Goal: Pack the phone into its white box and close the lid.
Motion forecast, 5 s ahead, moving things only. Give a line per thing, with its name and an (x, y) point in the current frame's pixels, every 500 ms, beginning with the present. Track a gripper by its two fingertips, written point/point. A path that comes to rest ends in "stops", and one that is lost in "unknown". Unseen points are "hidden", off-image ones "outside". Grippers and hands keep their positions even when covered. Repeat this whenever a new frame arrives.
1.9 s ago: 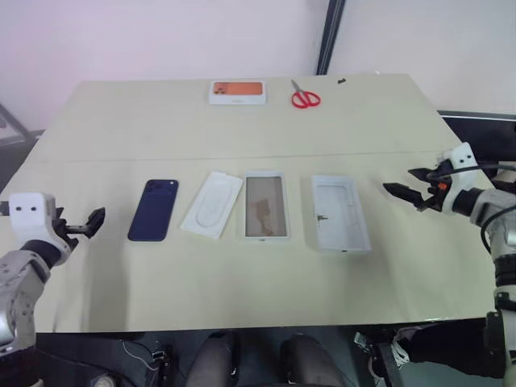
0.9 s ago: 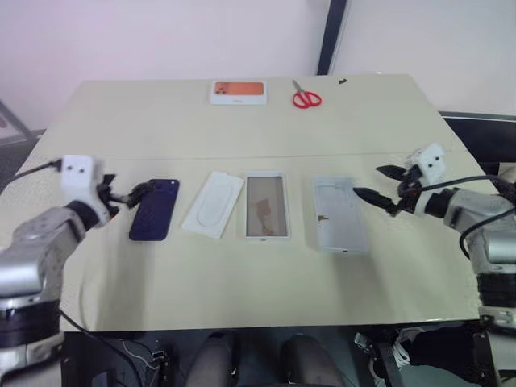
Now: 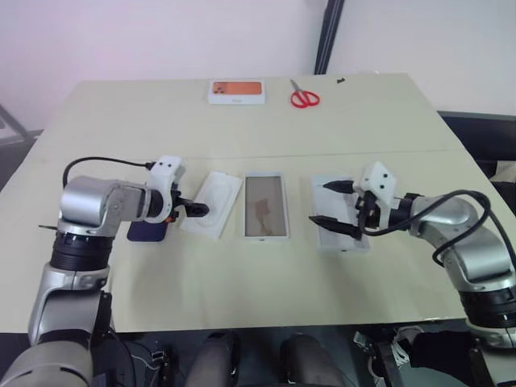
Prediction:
white insert tray: (213, 205) (226, 197) (249, 176) (265, 194) (265, 203) stops
left gripper: (209, 210)/(190, 205) (210, 202)/(204, 205) (231, 184)/(227, 186) (252, 197)/(248, 200) (219, 187)/(205, 185) (203, 217)/(188, 199) (197, 236)/(184, 217) (197, 239)/(184, 220) (197, 239)/(184, 219) (199, 235)/(185, 217) (200, 234)/(186, 215)
right gripper: (308, 217)/(322, 185) (304, 221)/(317, 188) (301, 221)/(314, 187) (300, 218)/(314, 186) (288, 198)/(296, 182) (261, 182)/(264, 177) (255, 190)/(256, 185) (259, 205)/(260, 200) (260, 208)/(261, 203) (247, 184)/(248, 180) (253, 195)/(255, 190)

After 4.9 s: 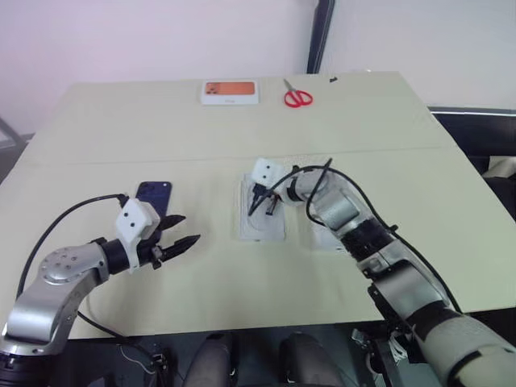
dark blue phone: (147, 213) (147, 213) (147, 213) (147, 213) (147, 213) (147, 213) (147, 213) (147, 213) (161, 210) (180, 206) (176, 205)
white insert tray: (262, 205) (262, 205) (262, 205) (262, 205) (261, 211) (260, 217) stops
white box base: (262, 207) (262, 207) (262, 207) (262, 207) (261, 213) (260, 219) stops
left gripper: (201, 235)/(186, 217) (198, 227)/(184, 210) (193, 232)/(178, 214) (190, 242)/(176, 223) (191, 260)/(181, 238) (180, 239)/(163, 222) (146, 209)/(121, 207) (147, 211)/(123, 211) (166, 212)/(143, 213) (188, 210)/(165, 215) (185, 208)/(165, 213)
right gripper: (252, 196)/(254, 191) (257, 191)/(260, 187) (259, 226)/(260, 209) (260, 251)/(261, 229) (260, 249)/(261, 242) (247, 238)/(249, 221) (217, 212)/(219, 203) (192, 221)/(194, 217) (190, 227)/(192, 222) (193, 229)/(194, 223) (193, 233)/(194, 227)

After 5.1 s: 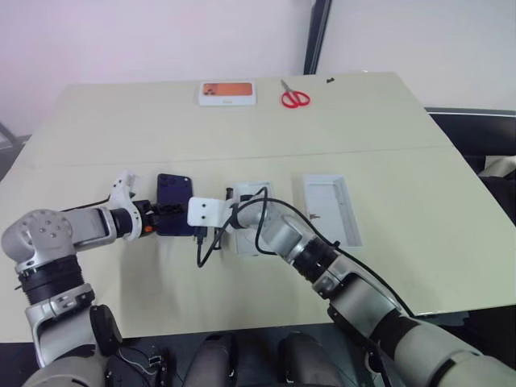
dark blue phone: (175, 205) (179, 201) (223, 207) (256, 210) (261, 214) (264, 217) (264, 217) (266, 217) (286, 225) (298, 230) (299, 231)
white insert tray: (260, 218) (260, 218) (260, 218) (261, 218) (264, 218) (266, 218) (266, 218) (268, 218) (287, 225) (298, 230) (299, 231)
white box base: (260, 219) (260, 219) (260, 219) (261, 219) (264, 219) (266, 219) (266, 219) (268, 219) (287, 227) (298, 232) (299, 232)
white box lid with blue phone picture: (334, 212) (334, 212) (334, 212) (334, 212) (337, 213) (339, 214) (339, 214) (339, 214) (346, 214) (351, 214) (352, 214)
left gripper: (185, 208)/(164, 213) (175, 204)/(169, 210) (218, 211)/(213, 216) (249, 212)/(239, 219) (233, 217)/(222, 221) (205, 210)/(187, 208) (208, 210)/(200, 206) (238, 227)/(235, 223) (264, 240)/(262, 235) (275, 243)/(273, 238) (276, 245)/(273, 241)
right gripper: (193, 234)/(194, 228) (196, 232)/(197, 227) (245, 215)/(246, 211) (278, 205)/(279, 203) (279, 202)/(280, 200) (281, 200)/(283, 197) (300, 214)/(301, 210) (298, 233)/(299, 228) (317, 249)/(318, 244) (326, 256)/(327, 251) (328, 256)/(329, 250)

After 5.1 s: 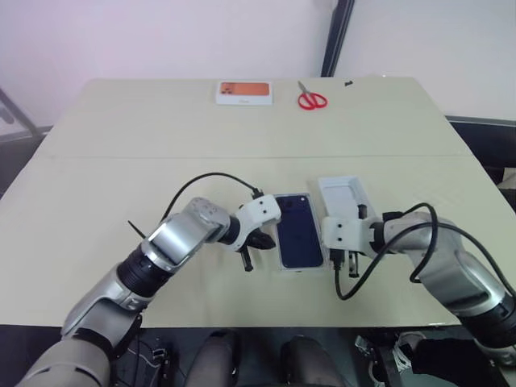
white box lid with blue phone picture: (352, 214) (352, 214) (352, 213) (339, 184) (259, 196) (258, 214) (268, 216) (272, 222) (280, 220) (290, 221) (296, 226)
left gripper: (276, 245)/(273, 241) (264, 241)/(262, 238) (254, 236)/(252, 232) (239, 218)/(237, 215) (213, 193)/(211, 191) (233, 196)/(230, 193) (252, 199)/(249, 197) (237, 196)/(234, 193) (254, 229)/(252, 226) (267, 237)/(265, 233) (272, 241)/(270, 238)
right gripper: (328, 256)/(329, 250) (330, 242)/(333, 236) (326, 230)/(331, 223) (322, 197)/(326, 193) (250, 199)/(255, 199) (254, 208)/(262, 210) (287, 199)/(292, 194) (316, 201)/(318, 197) (308, 224)/(308, 219) (318, 236)/(318, 230) (326, 247)/(326, 241)

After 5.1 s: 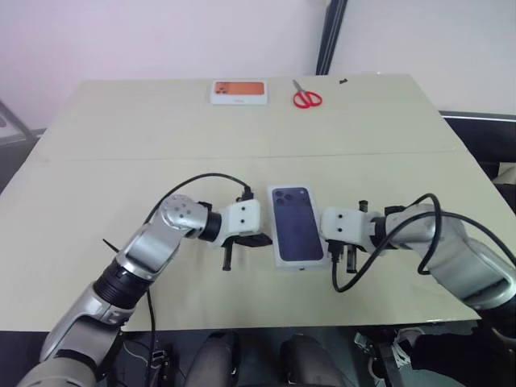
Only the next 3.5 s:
left gripper: (273, 242)/(271, 239) (275, 243)/(273, 240) (271, 240)/(269, 237) (270, 241)/(267, 237) (266, 235)/(264, 232) (269, 224)/(267, 221) (272, 213)/(269, 210) (264, 190)/(262, 187)
right gripper: (327, 249)/(327, 244) (329, 252)/(329, 246) (325, 250)/(325, 245) (323, 249)/(323, 243) (327, 252)/(327, 246) (321, 249)/(322, 244) (314, 247)/(316, 242) (305, 230)/(307, 226)

